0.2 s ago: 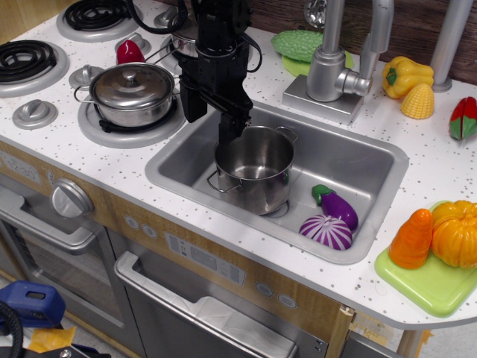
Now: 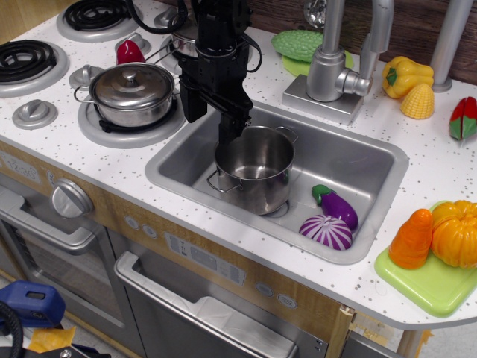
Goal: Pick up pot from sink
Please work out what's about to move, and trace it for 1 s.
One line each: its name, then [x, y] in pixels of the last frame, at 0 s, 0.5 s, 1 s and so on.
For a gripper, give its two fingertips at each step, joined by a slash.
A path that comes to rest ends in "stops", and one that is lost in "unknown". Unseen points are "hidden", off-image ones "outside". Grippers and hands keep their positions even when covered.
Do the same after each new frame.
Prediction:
black robot gripper: [195, 120]/[225, 142] [201, 142]/[230, 165] [205, 155]/[232, 175]

